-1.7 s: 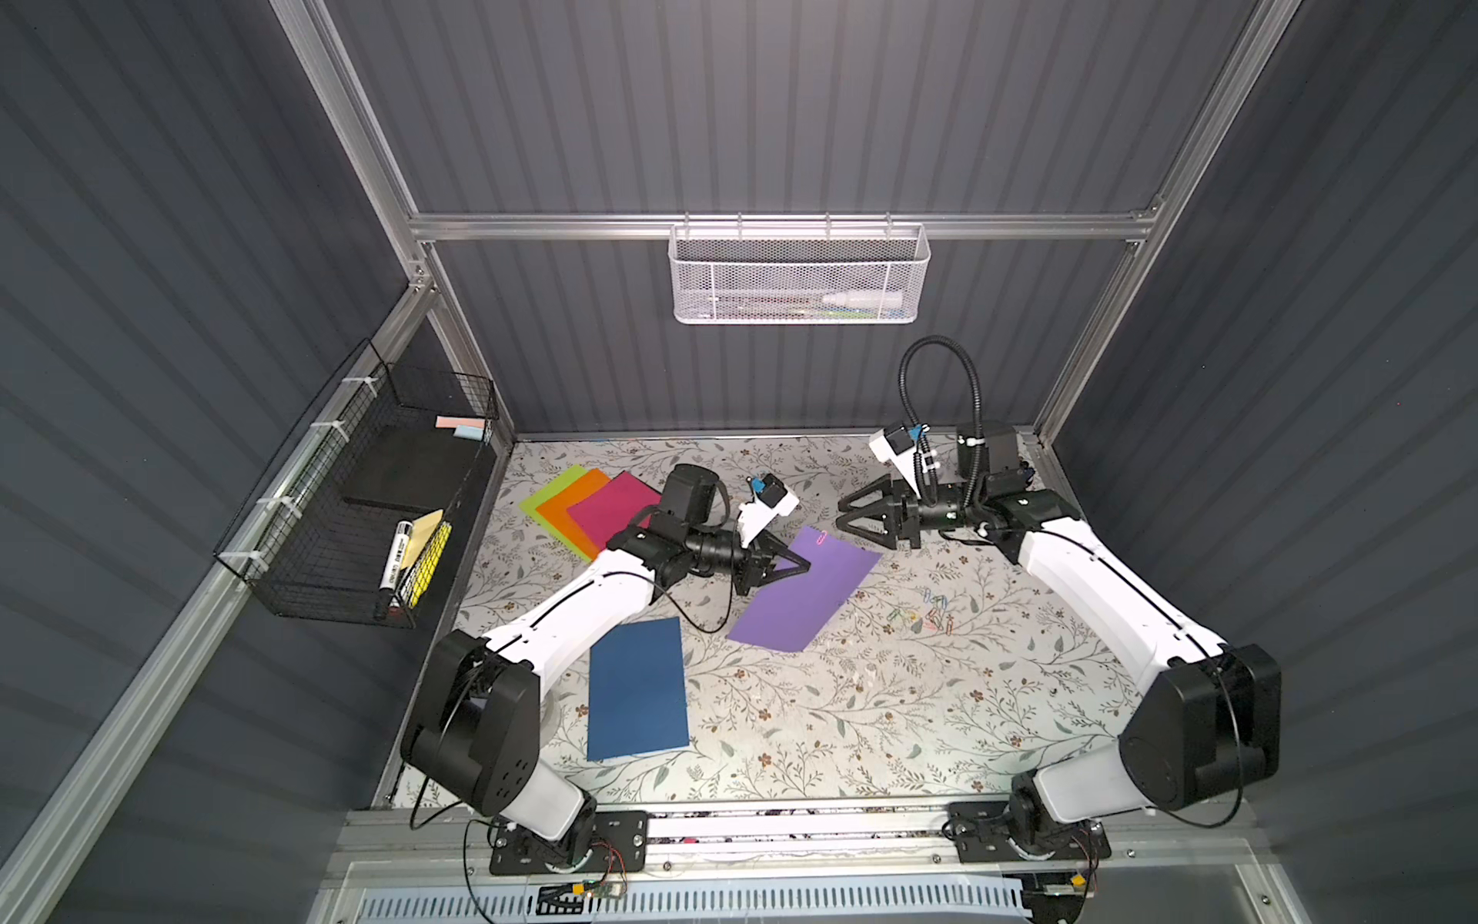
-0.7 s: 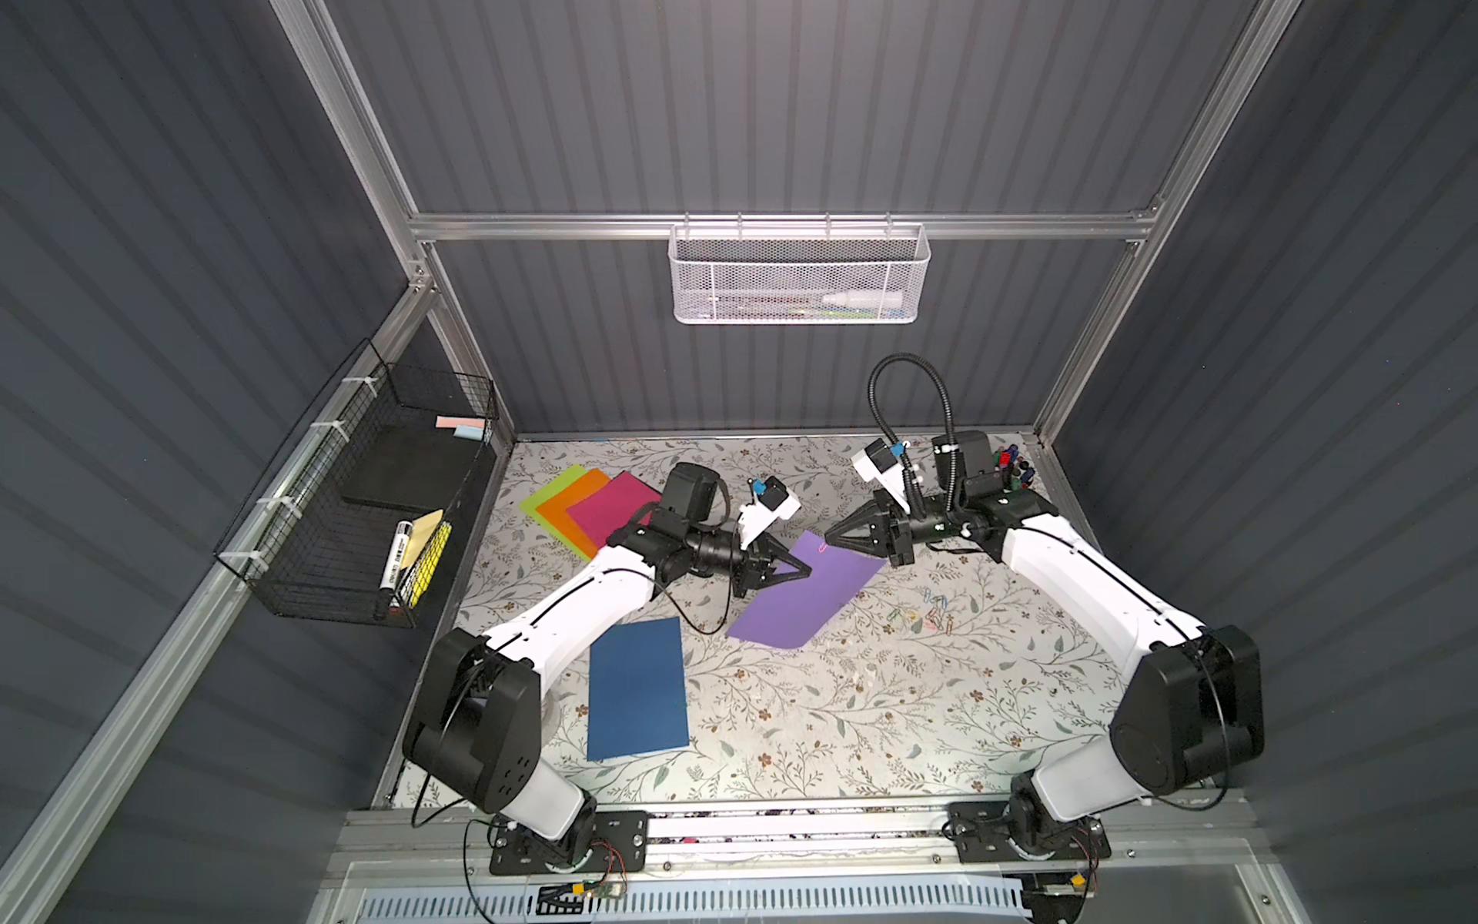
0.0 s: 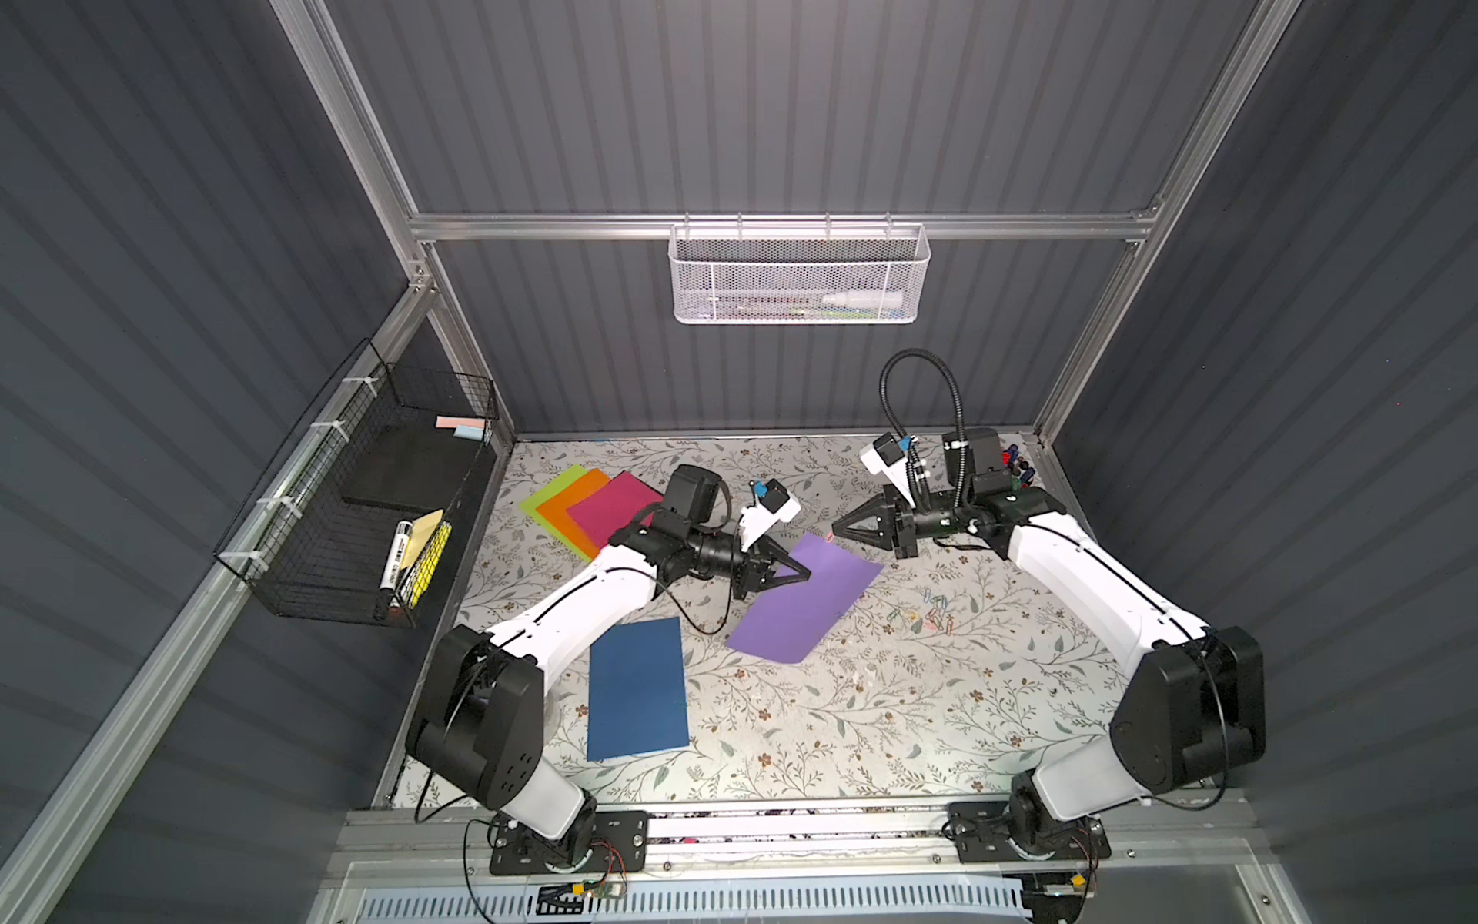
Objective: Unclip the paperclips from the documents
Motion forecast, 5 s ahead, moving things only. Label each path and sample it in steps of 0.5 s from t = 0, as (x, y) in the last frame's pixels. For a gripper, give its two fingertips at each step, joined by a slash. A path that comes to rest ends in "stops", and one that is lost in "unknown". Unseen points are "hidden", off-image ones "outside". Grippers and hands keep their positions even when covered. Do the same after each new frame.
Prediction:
purple paper sheet: (804, 596) (804, 579) (803, 564) (800, 559) (801, 562) (805, 570) (810, 555) stops
left gripper: (811, 573)/(811, 577) (811, 557)/(811, 562) (809, 544)/(809, 548) (803, 537)/(803, 542) (800, 539)/(800, 544) (801, 543)/(801, 547) (801, 545)/(801, 549) (801, 540)/(801, 545) stops
right gripper: (831, 527)/(831, 531) (878, 571)/(879, 576) (902, 597)/(905, 604) (889, 577)/(886, 592) (871, 543)/(859, 568) (851, 547)/(847, 557) (852, 540)/(852, 545) (847, 555)/(847, 564) stops

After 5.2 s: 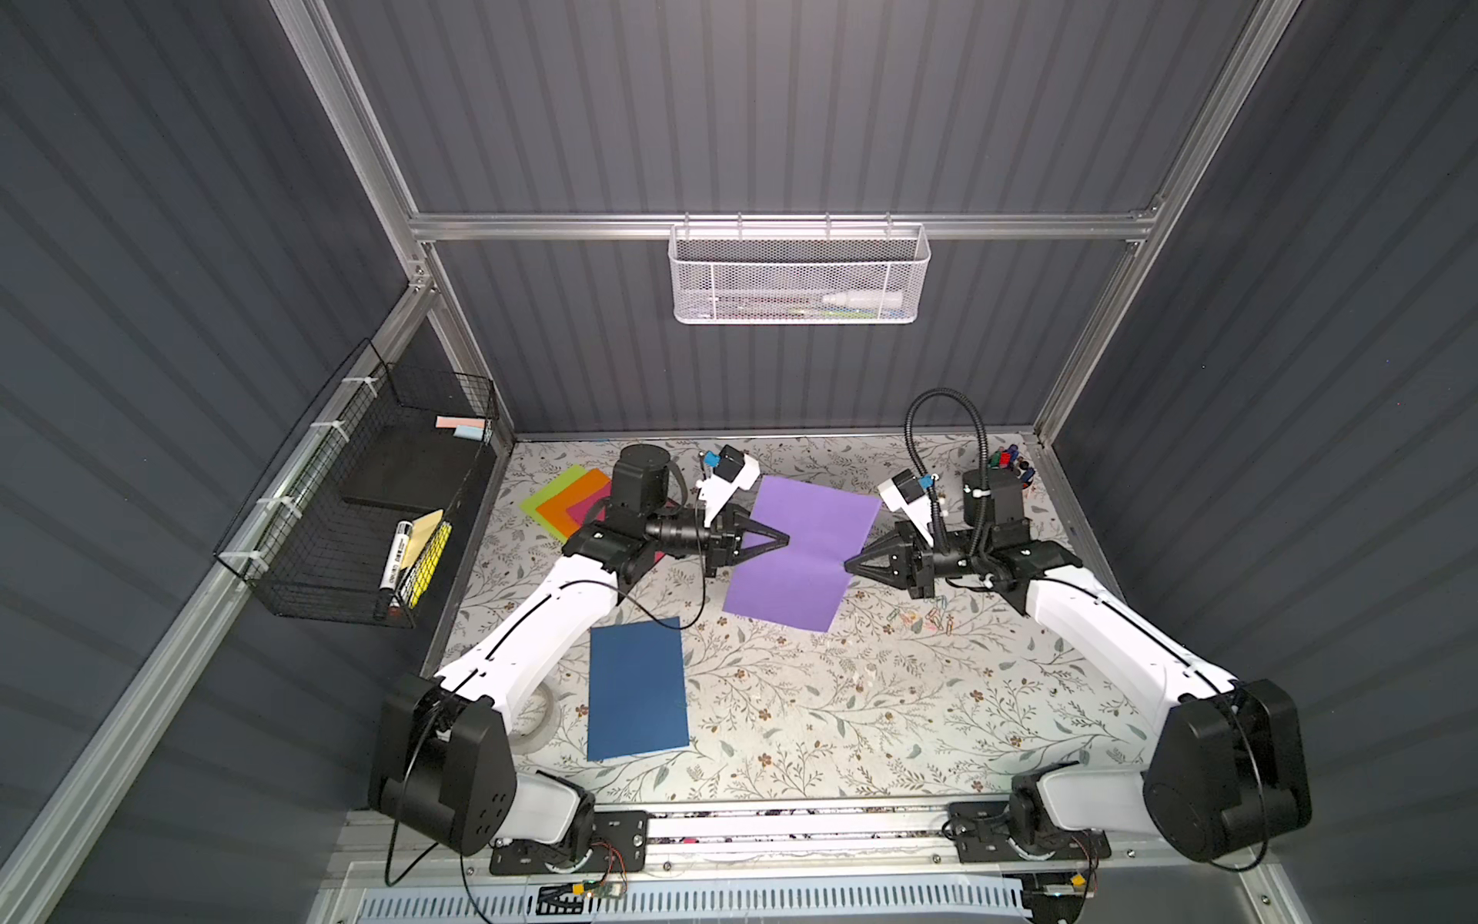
purple paper sheet: (801, 552) (799, 550) (795, 548) (777, 521) (695, 495) (643, 498) (646, 504) (654, 494) stops
blue paper sheet: (637, 688) (637, 688) (637, 688) (637, 688) (637, 688) (637, 688) (637, 688) (637, 688) (642, 686) (681, 673) (753, 659)
left gripper: (790, 536)/(790, 541) (788, 536)/(788, 541) (785, 536)/(785, 541) (770, 513)/(770, 518) (697, 482)/(697, 487) (635, 479)/(636, 483) (617, 496)/(630, 518) (643, 540)/(645, 566) (707, 614)/(690, 642) (754, 621)/(725, 649) (823, 599)/(789, 625)
right gripper: (843, 564)/(843, 568) (841, 562)/(841, 566) (843, 559)/(843, 564) (854, 557)/(854, 562) (885, 588)/(886, 592) (900, 603)/(902, 609) (896, 595)/(898, 604) (882, 591)/(887, 600) (873, 588)/(878, 597) stops

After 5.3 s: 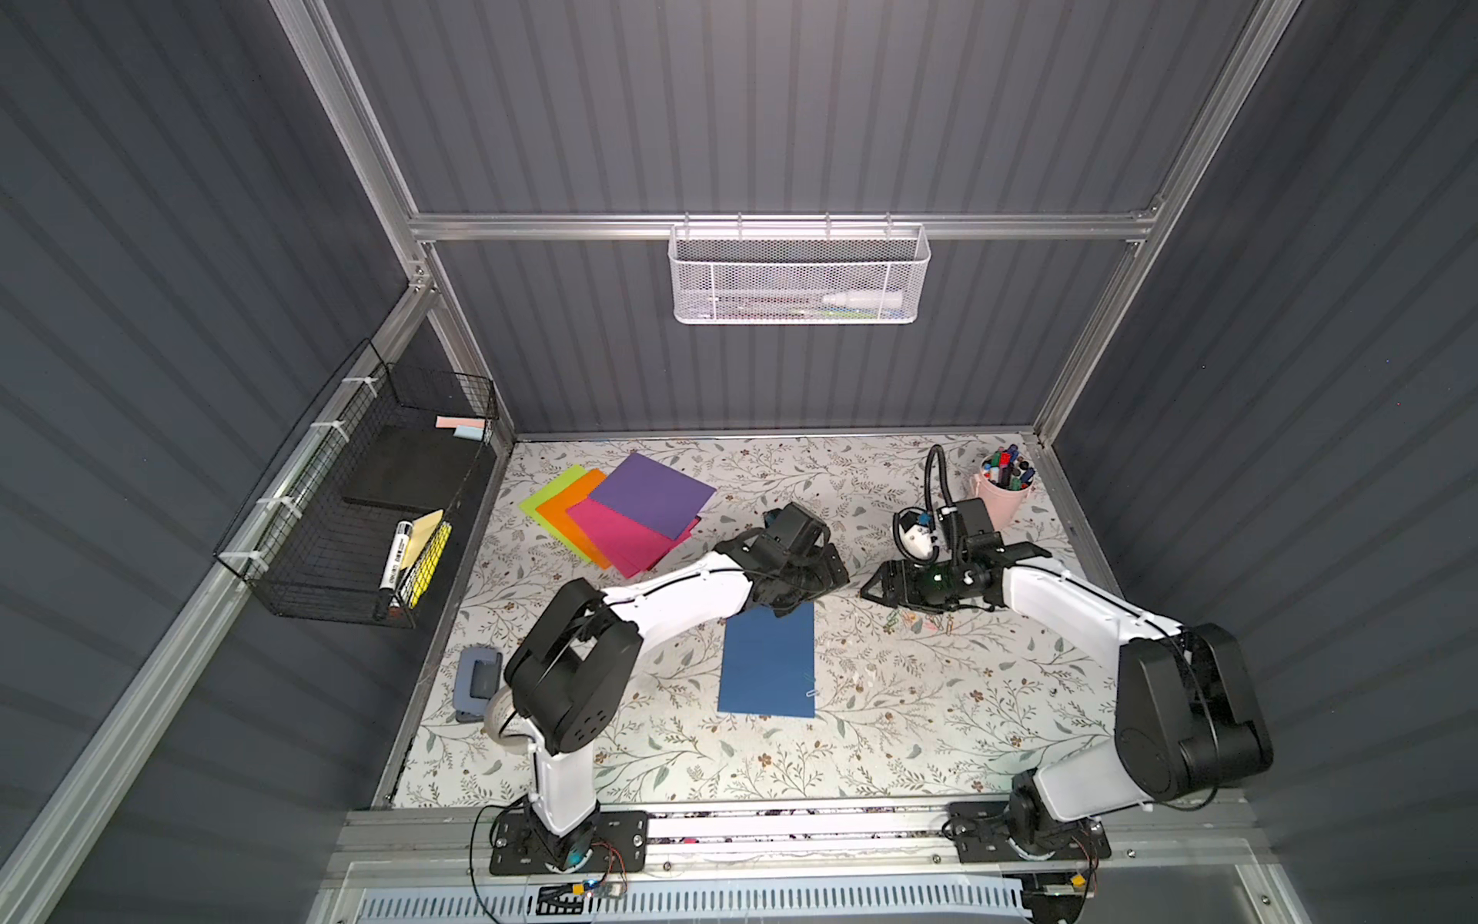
blue paper sheet: (767, 654) (767, 654) (766, 655) (765, 656) (765, 656) (766, 656) (770, 655) (779, 658) (784, 668) stops
left gripper: (841, 575)/(806, 601) (744, 596)/(730, 614) (745, 600)/(732, 620) (747, 605)/(735, 625) (749, 607)/(737, 628) (750, 606)/(740, 628) (750, 606)/(741, 630) (749, 614)/(742, 638) (754, 622)/(747, 646) (763, 628)/(756, 653) (768, 632)/(761, 656)
right gripper: (859, 589)/(864, 598) (813, 601)/(815, 614) (800, 598)/(800, 614) (786, 595)/(785, 613) (775, 595)/(773, 613) (767, 597)/(766, 615) (762, 595)/(762, 614) (778, 589)/(777, 607) (794, 603)/(793, 624) (791, 620)/(788, 643) (782, 621)/(777, 638)

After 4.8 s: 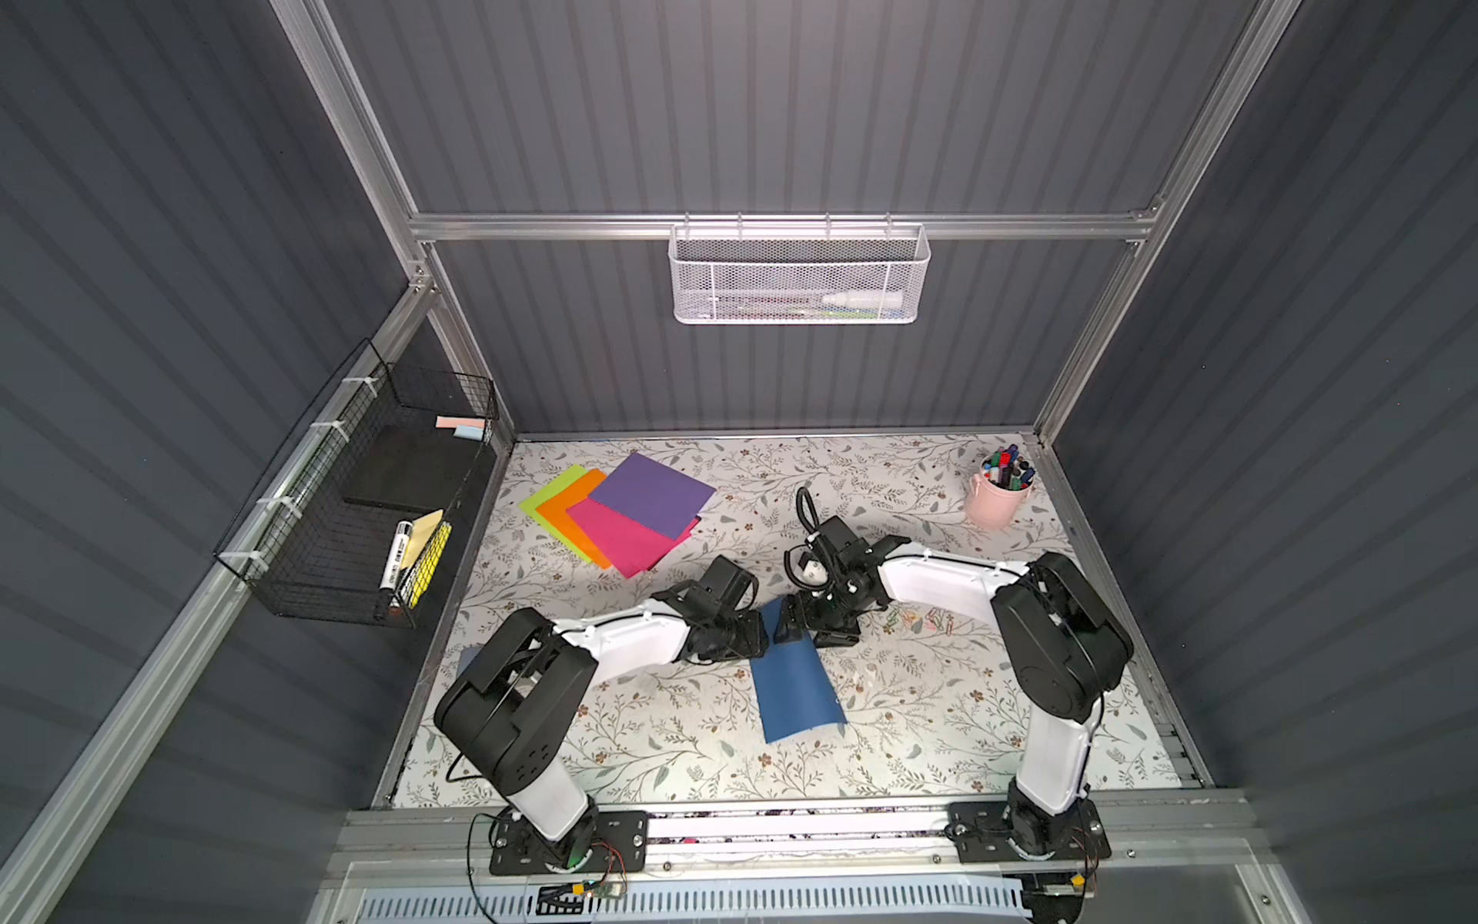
blue paper sheet: (794, 670) (787, 663) (791, 637) (795, 609) (792, 605) (792, 617) (779, 605) (793, 621) stops
left gripper: (767, 631)/(760, 656) (769, 633)/(762, 656) (772, 598)/(771, 612) (788, 579)/(788, 586) (788, 572)/(788, 579) (782, 575)/(782, 582) (789, 581)/(789, 585) (795, 594)/(795, 599) stops
right gripper: (783, 619)/(778, 640) (781, 624)/(776, 635) (787, 603)/(786, 609) (796, 577)/(796, 583) (801, 570)/(802, 577) (819, 569)/(821, 577) (822, 551)/(825, 569) (811, 547)/(809, 571) (812, 557)/(814, 570) (816, 561)/(817, 567) (831, 555)/(831, 559)

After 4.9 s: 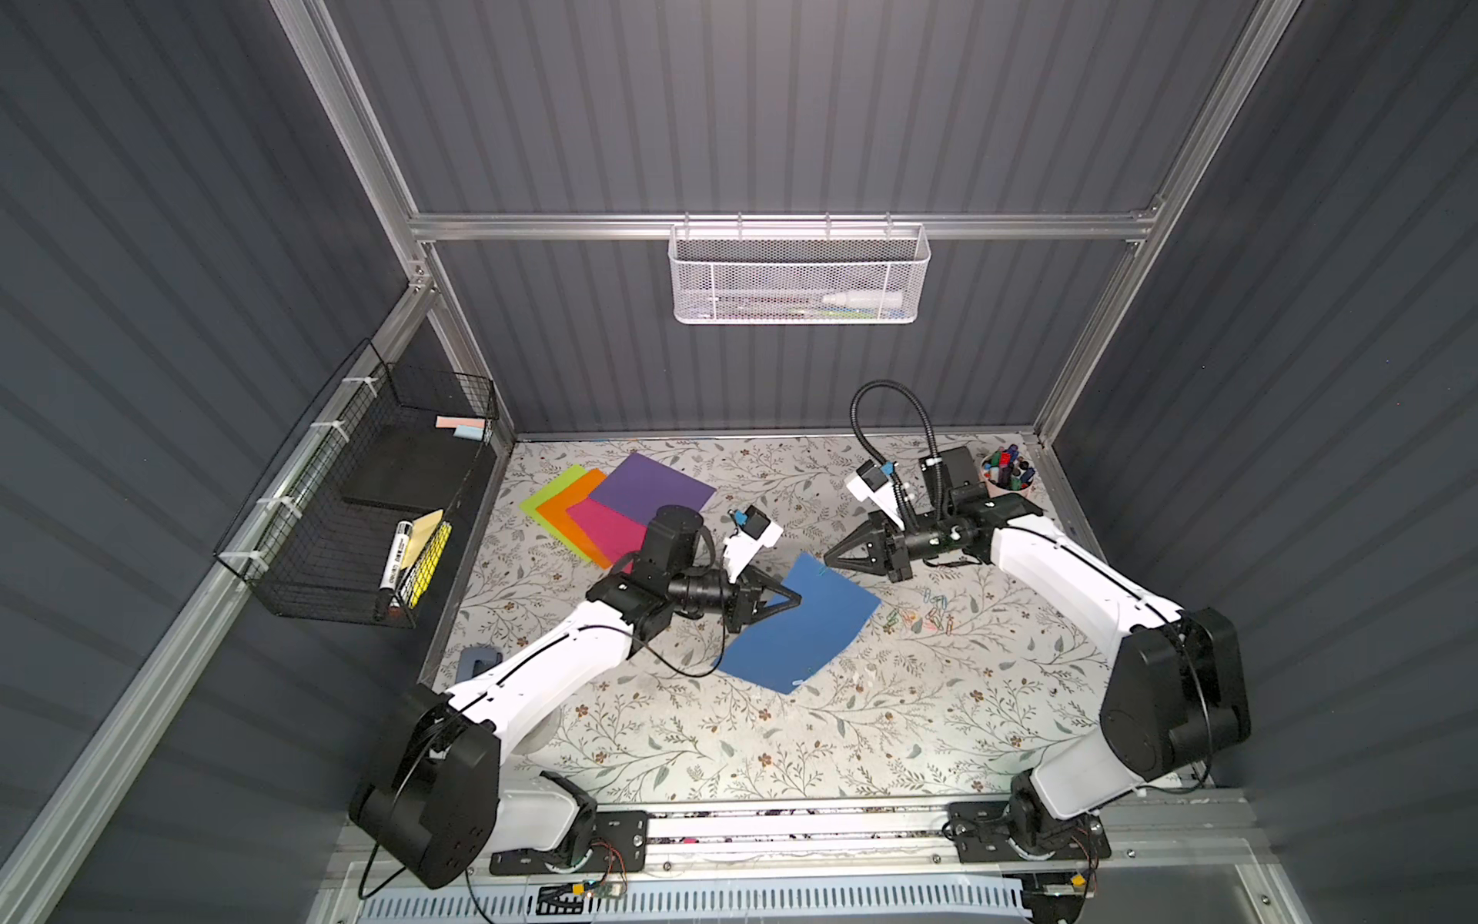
blue paper sheet: (799, 621) (797, 619) (806, 594) (799, 561) (801, 558) (798, 555) (796, 552) (795, 551) (795, 553) (791, 554) (779, 538)
left gripper: (801, 598)/(801, 603) (799, 598)/(799, 603) (804, 573)/(804, 577) (790, 540)/(790, 544) (790, 537)/(790, 541) (788, 540)/(788, 545) (786, 543)/(786, 548) (784, 545)/(784, 550) (781, 545)/(781, 550) (777, 545)/(777, 550) (770, 535)/(770, 540)
right gripper: (824, 557)/(824, 561) (857, 547)/(857, 552) (871, 594)/(871, 598) (847, 598)/(842, 610) (833, 587)/(820, 609) (827, 588)/(819, 603) (821, 589)/(818, 597) (818, 592)/(818, 596) (821, 597)/(821, 601) stops

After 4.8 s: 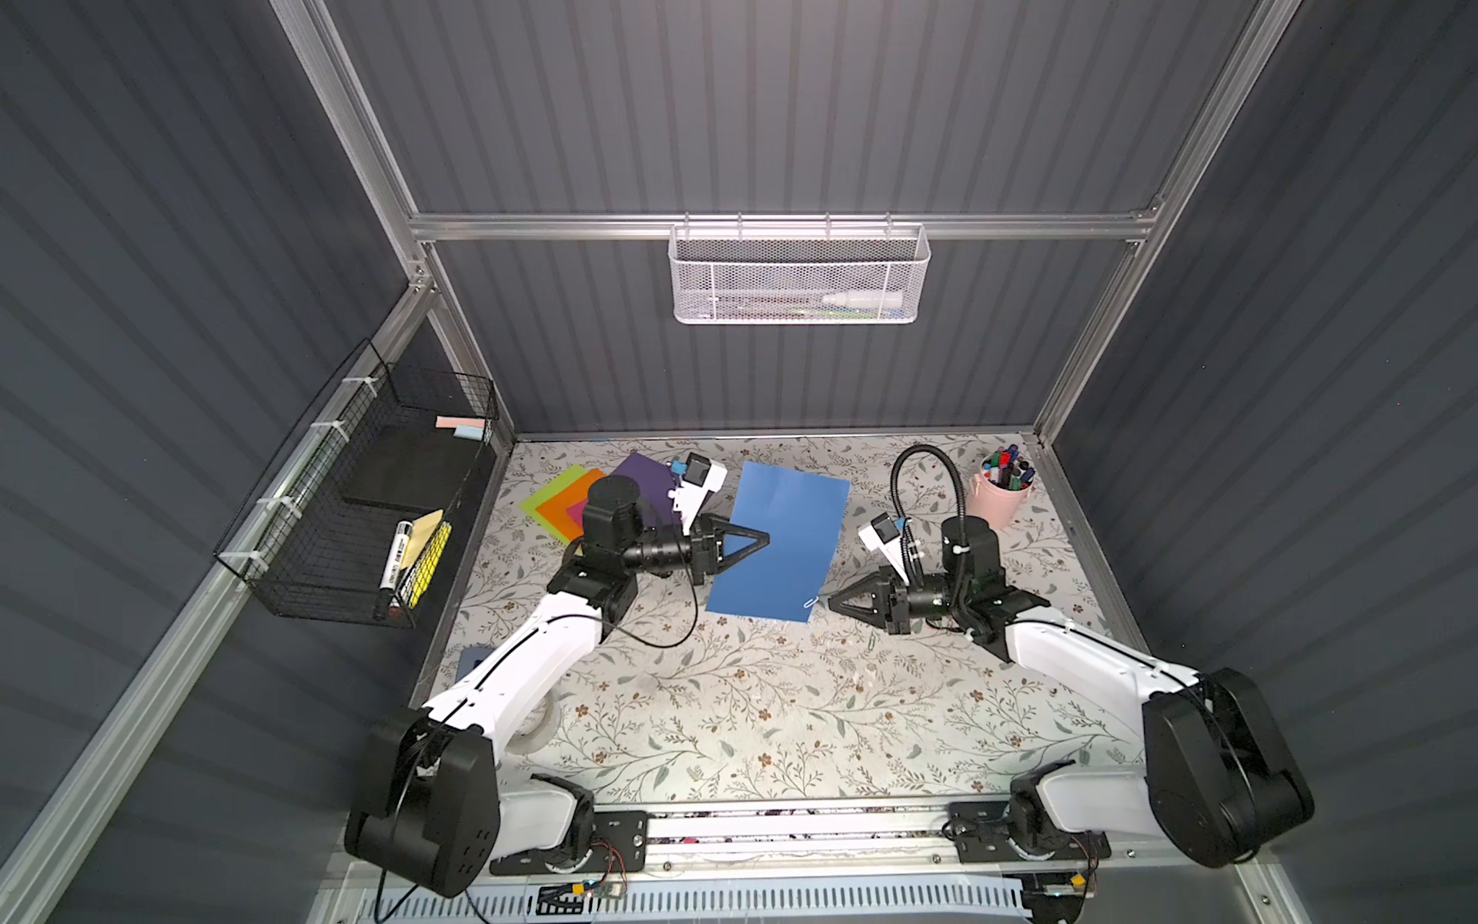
blue paper sheet: (778, 538) (780, 538) (782, 538) (784, 539) (782, 541) (764, 525) (711, 505) (655, 512) (643, 524) stops
left gripper: (769, 536)/(769, 541) (771, 534)/(771, 539) (771, 534)/(771, 538) (772, 536)/(772, 541) (772, 538)/(772, 543) (756, 520)/(756, 525) (706, 494)/(706, 499) (649, 499)/(649, 504) (616, 472)/(625, 492) (628, 462)/(640, 491) (647, 471)/(655, 508)
right gripper: (829, 598)/(829, 608) (823, 597)/(821, 612) (818, 597)/(816, 609) (816, 601)/(816, 605) (820, 603)/(820, 608) (846, 604)/(846, 609) (868, 619)/(868, 624) (845, 626)/(847, 630) (798, 648)/(802, 654) (814, 651)/(820, 658) (855, 621)/(862, 631)

